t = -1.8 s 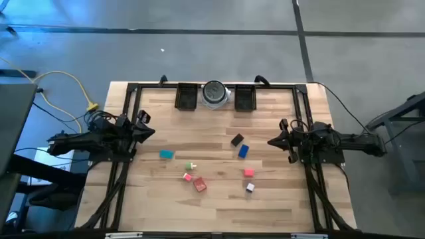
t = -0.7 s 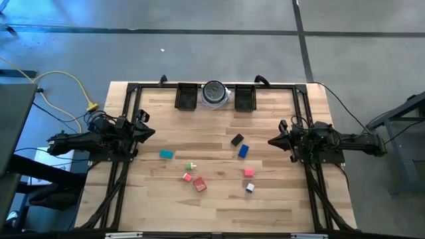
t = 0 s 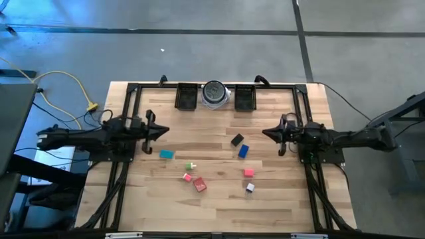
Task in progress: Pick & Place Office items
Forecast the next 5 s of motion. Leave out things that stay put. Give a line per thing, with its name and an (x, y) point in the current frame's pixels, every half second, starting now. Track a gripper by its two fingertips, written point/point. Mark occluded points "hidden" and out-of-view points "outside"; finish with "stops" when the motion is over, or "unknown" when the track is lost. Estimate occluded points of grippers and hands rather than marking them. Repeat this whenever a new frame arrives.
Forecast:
robot's left gripper: (171, 131)/(171, 131) (182, 140)/(182, 140) (182, 150)/(182, 150) stops
robot's right gripper: (261, 132)/(261, 132) (245, 140)/(245, 140) (240, 133)/(240, 129) (240, 140)/(238, 130) (240, 139)/(236, 130) (242, 141)/(238, 134) (239, 144)/(235, 137) (239, 144)/(234, 138) (238, 144)/(234, 138) stops

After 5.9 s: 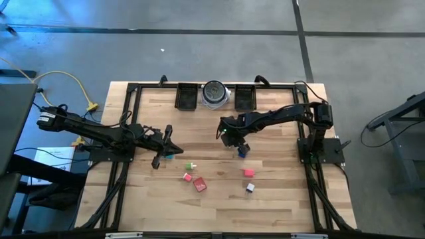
small black box: hidden hidden hidden (215, 131) (214, 131) (213, 127) (210, 126) (209, 125) stops
robot's left gripper: (183, 153)/(183, 153) (184, 152)/(184, 152) (184, 151)/(184, 151) (185, 145)/(185, 145) (186, 139)/(186, 139) (186, 134)/(186, 134) (186, 125)/(186, 126) (196, 127)/(195, 127) (199, 126)/(198, 128) stops
robot's right gripper: (231, 142)/(229, 137) (224, 139)/(222, 134) (217, 134)/(215, 128) (217, 132)/(215, 126) (217, 132)/(215, 126) (215, 127)/(214, 122) (213, 124)/(212, 119) (210, 127)/(209, 122) stops

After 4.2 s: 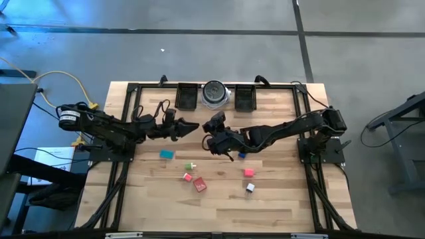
small black box: (207, 127) (207, 127) (207, 125) (207, 121) (208, 122) (211, 123) (214, 123) stops
robot's left gripper: (199, 125)/(199, 127) (201, 124)/(200, 126) (201, 124)/(201, 126) (205, 124)/(206, 126) (208, 124)/(208, 125) (217, 125)/(217, 126) stops
robot's right gripper: (209, 129)/(208, 124) (208, 128)/(207, 123) (207, 127)/(206, 122) (208, 124)/(207, 119) (209, 124)/(208, 119) (214, 125)/(213, 119) (216, 127)/(214, 121) (215, 127)/(214, 121) (214, 126)/(213, 120) (214, 126)/(213, 120) (214, 127)/(212, 117)

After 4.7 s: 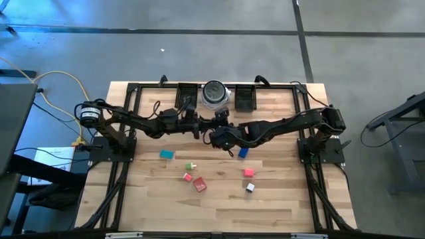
small black box: (213, 123) (216, 123) (218, 122) (213, 121) (208, 119) (201, 116) (195, 113) (193, 108) (191, 104) (190, 101) (189, 100)
robot's left gripper: (217, 125)/(217, 125) (217, 126)/(217, 127) (216, 123)/(216, 124) (213, 120)/(213, 122) (204, 123)/(204, 125) (198, 123)/(198, 125) (193, 110)/(194, 112) (186, 98)/(187, 100) (183, 94)/(184, 96) (187, 95)/(188, 97) (183, 99)/(184, 100)
robot's right gripper: (214, 125)/(213, 117) (214, 128)/(213, 116) (216, 134)/(214, 122) (230, 137)/(230, 123) (236, 138)/(237, 123) (241, 137)/(243, 123) (237, 146)/(239, 131) stops

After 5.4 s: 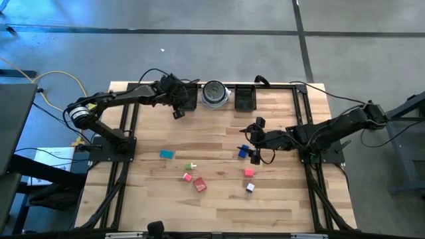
robot's left gripper: (184, 100)/(184, 102) (184, 100)/(185, 102) (185, 101)/(185, 103) (185, 98)/(186, 103) (186, 93)/(188, 99) (186, 88)/(188, 95) (185, 103)/(187, 110) (184, 120)/(185, 127) (183, 139)/(184, 146) (187, 157)/(187, 165) (187, 158)/(187, 166)

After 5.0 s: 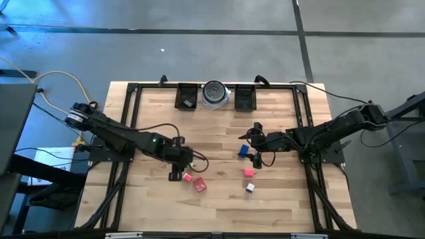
small green bottle with white tip: (190, 166) hidden hidden hidden hidden hidden hidden hidden hidden (195, 147) (198, 146)
robot's left gripper: (187, 158)/(187, 166) (189, 160)/(188, 168) (189, 161)/(189, 169) (189, 164)/(189, 171) (190, 165)/(189, 172) (190, 165)/(190, 170) (190, 165)/(190, 170) (189, 163)/(189, 168) (190, 156)/(189, 162) (193, 146)/(193, 152) (198, 144)/(198, 150)

